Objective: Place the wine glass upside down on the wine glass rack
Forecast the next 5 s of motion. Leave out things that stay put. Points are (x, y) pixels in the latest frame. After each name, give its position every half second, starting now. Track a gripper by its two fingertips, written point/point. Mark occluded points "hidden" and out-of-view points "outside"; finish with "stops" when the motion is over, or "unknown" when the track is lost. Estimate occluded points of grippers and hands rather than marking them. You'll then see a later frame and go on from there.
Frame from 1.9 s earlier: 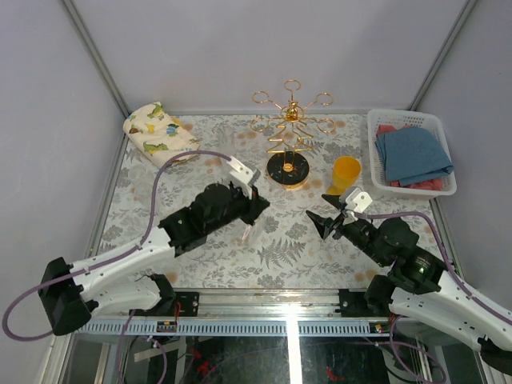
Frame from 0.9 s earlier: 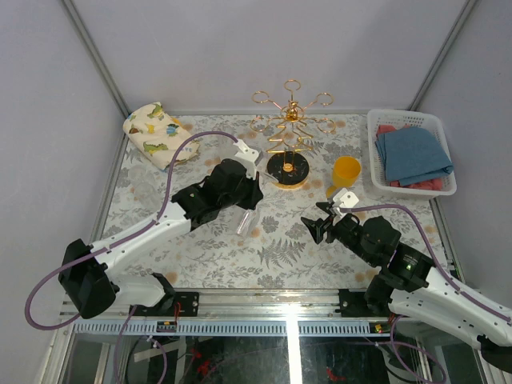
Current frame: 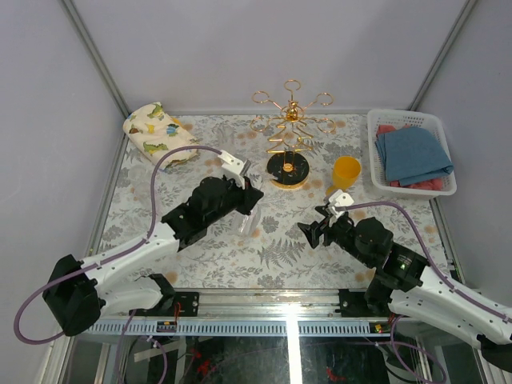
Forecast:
clear wine glass: (253, 207) (265, 187) (274, 171) (274, 162) (275, 156) (281, 152) (286, 152) (287, 156) (289, 161) (296, 161) (297, 162)
robot's left gripper: (261, 191)/(262, 191) (270, 167)/(271, 168) (275, 155)/(276, 156) (271, 142)/(272, 142) (277, 133)/(278, 134) (284, 132)/(285, 132) (291, 134)/(292, 134) (296, 138)/(297, 138) (297, 143)/(297, 144) (293, 146)/(297, 150) (280, 147)/(288, 153)

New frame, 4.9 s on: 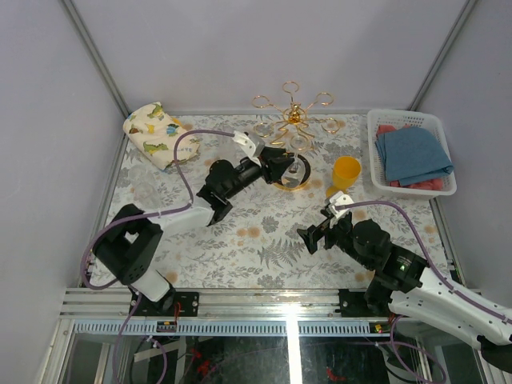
robot's left gripper: (283, 147)/(290, 153) (252, 151)/(265, 157) (219, 157)/(247, 162) (193, 170)/(224, 172) (166, 180)/(200, 178) (159, 183)/(193, 179) (163, 183)/(196, 179) (146, 178)/(177, 169) (128, 180)/(158, 166) (126, 195)/(156, 180) (133, 201)/(156, 190)
robot's right gripper: (297, 230)/(320, 211) (295, 232)/(317, 214) (293, 230)/(317, 214) (299, 204)/(327, 192) (285, 215)/(310, 203) (290, 215)/(317, 205) (322, 205)/(352, 203) (317, 208)/(347, 205) (312, 214)/(341, 210) (309, 216)/(338, 211) (308, 218)/(337, 213)

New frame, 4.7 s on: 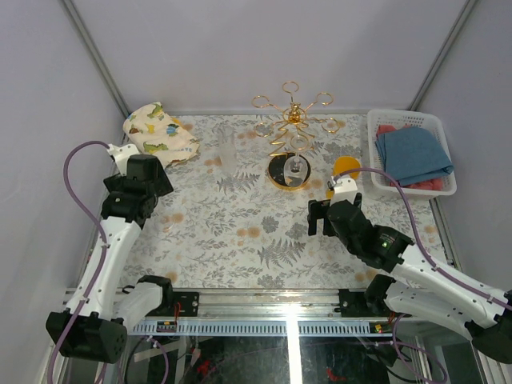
clear champagne flute: (156, 205) (158, 204) (159, 206) (204, 204) (244, 202) (264, 201) (268, 199) (270, 206) (272, 217) (274, 231) (269, 237)
robot's left gripper: (129, 199)/(158, 184) (136, 200)/(154, 191) (143, 198)/(159, 190) (191, 194)/(207, 190) (225, 196)/(241, 194) (248, 196)/(263, 195) (249, 194)/(264, 193) (240, 194)/(267, 192) (219, 185)/(249, 189) (226, 191)/(255, 202) (237, 197)/(264, 212)
robot's right gripper: (309, 217)/(337, 212) (308, 218)/(337, 213) (309, 217)/(337, 212) (297, 217)/(323, 216) (291, 218)/(308, 226) (286, 219)/(296, 227) (290, 221)/(290, 221) (299, 220)/(299, 220) (314, 219)/(314, 219) (312, 218)/(312, 218) (294, 227)/(294, 227)

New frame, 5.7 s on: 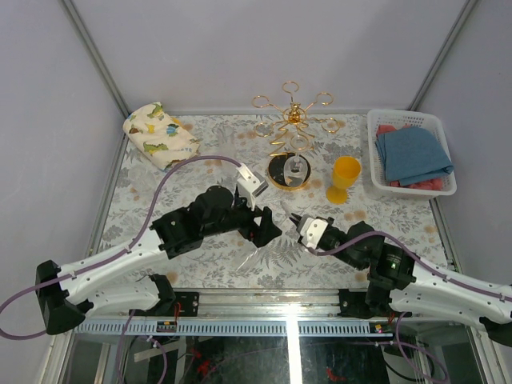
clear champagne flute: (261, 243) (259, 247) (258, 247) (258, 246) (255, 233) (247, 205) (248, 183) (250, 170) (253, 164) (257, 161) (262, 160)
robot's left gripper: (266, 215)/(282, 231) (272, 218)/(283, 231) (274, 220)/(282, 230) (281, 227)/(281, 228) (273, 221)/(274, 221) (259, 182)/(260, 183) (248, 152)/(249, 152) (249, 144)/(250, 144) (252, 135)/(252, 135) (256, 132)/(257, 132) (264, 131)/(264, 132)
robot's right gripper: (290, 215)/(290, 215) (289, 218)/(289, 218) (291, 217)/(291, 217) (292, 215)/(293, 215) (293, 220)/(303, 205) (294, 228)/(305, 213) (297, 230)/(309, 214) stops

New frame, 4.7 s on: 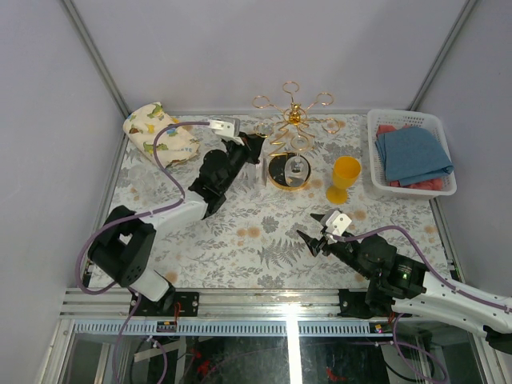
robot's left gripper: (259, 132)/(260, 132) (269, 133)/(269, 133) (268, 135)/(269, 135) (267, 137)/(268, 137) (262, 143)/(263, 143) (258, 145)/(262, 147) (246, 148)/(257, 151) (224, 155)/(245, 158) (190, 180)/(218, 183) (184, 195)/(211, 198) (183, 199)/(210, 202)
robot's right gripper: (296, 231)/(309, 215) (297, 232)/(310, 216) (297, 232)/(310, 216) (295, 233)/(308, 217) (294, 234)/(307, 218) (294, 234)/(307, 218) (295, 232)/(313, 215) (300, 200)/(328, 187) (292, 133)/(327, 130) (273, 109)/(304, 110) (280, 102)/(303, 105)

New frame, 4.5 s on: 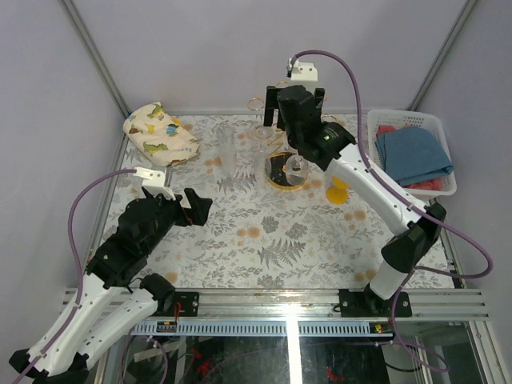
clear wine glass: (298, 162) (298, 162) (298, 162) (302, 159) (312, 149) (318, 141) (320, 138) stops
clear champagne flute: (261, 158) (261, 158) (261, 158) (265, 158) (278, 159) (291, 160) (294, 160) (294, 160) (294, 160) (296, 160) (299, 160)
robot's right gripper: (273, 109)/(304, 110) (280, 101)/(302, 104) (288, 100)/(298, 102) (288, 99)/(298, 99) (293, 99)/(302, 96) (290, 104)/(299, 97) (290, 101)/(313, 95) (290, 91)/(316, 92) (290, 100)/(309, 101) (294, 100)/(303, 100) (291, 101)/(299, 100)

